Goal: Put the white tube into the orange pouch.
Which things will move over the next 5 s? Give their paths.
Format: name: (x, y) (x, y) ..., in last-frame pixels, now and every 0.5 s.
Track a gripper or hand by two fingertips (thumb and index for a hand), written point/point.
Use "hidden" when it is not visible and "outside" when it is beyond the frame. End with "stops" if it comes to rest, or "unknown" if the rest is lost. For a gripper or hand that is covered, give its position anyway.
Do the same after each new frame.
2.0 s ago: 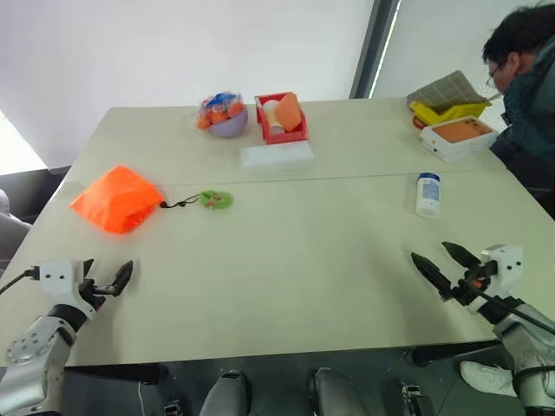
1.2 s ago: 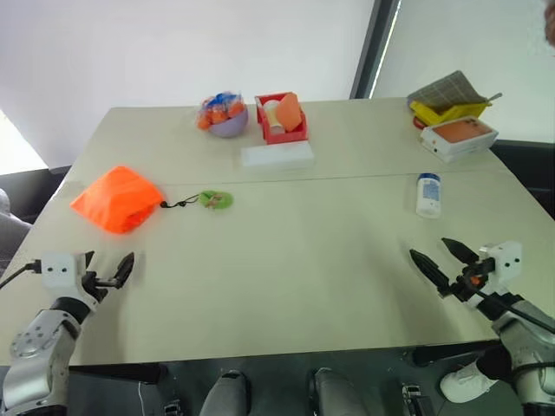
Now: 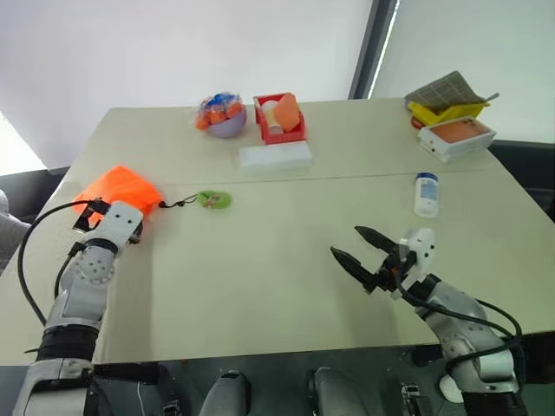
orange drawstring pouch: (118, 200) (117, 199) (149, 201) (203, 206) (193, 218) (195, 215) (199, 211) (206, 218) (211, 225) (219, 264) (218, 238)
green plush snake charm: (216, 200) (216, 200) (218, 199) (228, 198) (229, 199) (229, 199) (230, 198) (231, 198) (232, 202) (248, 217) (256, 216)
white tube with blue cap: (428, 195) (428, 195) (428, 195) (425, 194) (423, 193) (400, 193) (292, 235) (253, 229) (243, 227) (258, 235) (301, 245)
small white wrapped roll: hidden hidden (413, 82) (381, 109) stops
left gripper: (101, 198)/(141, 219) (121, 200)/(130, 206) (166, 198)/(175, 204) (219, 203)/(227, 209) (187, 216)/(204, 227) (205, 223)/(214, 228) (221, 211)/(226, 214) (234, 216)/(238, 218) (244, 230)/(248, 232) (246, 238)/(250, 241) (236, 200)/(240, 204)
right gripper: (330, 247)/(354, 226) (333, 249)/(360, 229) (404, 210)/(441, 206) (406, 205)/(441, 202) (411, 202)/(437, 199) (392, 207)/(417, 202) (296, 254)/(315, 237) (256, 247)/(276, 231) (244, 241)/(262, 224) (262, 252)/(278, 232) (308, 263)/(324, 244)
human hand: outside outside (422, 85)/(405, 77) (398, 101)/(371, 98) (523, 105)/(512, 96) outside outside outside outside outside outside

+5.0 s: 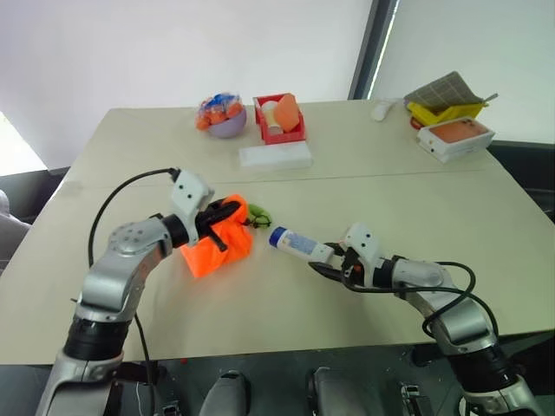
orange drawstring pouch: (218, 238) (265, 186) (249, 216) (246, 216) (246, 214) (247, 214) (250, 215) (248, 215) (241, 218) (233, 223) (228, 226)
green plush snake charm: (256, 216) (284, 208) (286, 213) (284, 213) (285, 213) (284, 213) (284, 213) (283, 213) (281, 213) (280, 215) (277, 218)
white tube with blue cap: (301, 245) (317, 243) (320, 248) (301, 260) (280, 246) (273, 233) (265, 224) (262, 221) hidden (236, 223) (226, 230)
left gripper: (236, 200)/(240, 204) (266, 172)/(271, 177) (251, 221)/(255, 224) (240, 221)/(244, 224) (244, 220)/(248, 223) (253, 223)/(257, 227) (265, 230)/(269, 234) (266, 235)/(269, 239) (250, 237)/(253, 240) (222, 233)/(225, 236) (201, 230)/(209, 236)
right gripper: (308, 263)/(324, 244) (322, 260)/(341, 243) (325, 267)/(345, 250) (309, 281)/(327, 260) (286, 265)/(305, 246) (277, 250)/(295, 234) (269, 242)/(286, 226) (262, 237)/(279, 221) (252, 242)/(272, 220) (257, 245)/(282, 219) (274, 230)/(295, 213)

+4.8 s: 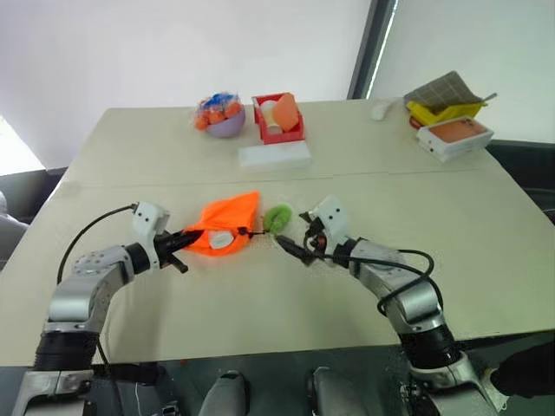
orange drawstring pouch: (225, 225) (231, 228) (234, 230) (237, 230) stops
green plush snake charm: (277, 218) (277, 218) (294, 212) (315, 204) (336, 196) (329, 197) (322, 202) (318, 206) (317, 205) (317, 202) (316, 200)
left gripper: (200, 230)/(204, 231) (203, 231)/(218, 243) (226, 227)/(242, 247) (253, 222)/(269, 249) (281, 218)/(297, 251) (284, 226)/(302, 260) (288, 235)/(306, 269) (288, 240)/(303, 277) (286, 240)/(301, 277) (285, 238)/(300, 276) (283, 236)/(300, 273)
right gripper: (274, 236)/(299, 215) (273, 221)/(289, 209) (293, 212)/(304, 204) (317, 203)/(326, 199) (342, 195)/(348, 193) (336, 196)/(342, 193) (329, 199)/(335, 197) (324, 204)/(330, 201) (323, 202)/(329, 199) (323, 199)/(329, 196) (323, 196)/(329, 194)

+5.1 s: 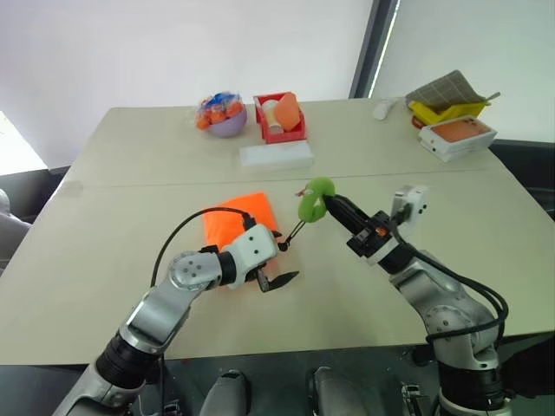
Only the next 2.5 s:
green plush snake charm: (316, 199) (318, 189) (316, 192) (316, 192) (328, 202) (337, 224)
left gripper: (283, 235)/(300, 271) (283, 230)/(302, 264) (284, 226)/(304, 260) (286, 237)/(296, 249) (268, 242)/(280, 257) (244, 243)/(264, 272)
right gripper: (323, 196)/(329, 193) (325, 185)/(332, 184) (323, 188)/(330, 186) (323, 188)/(330, 186) (331, 200)/(345, 195) (334, 225)/(360, 216)

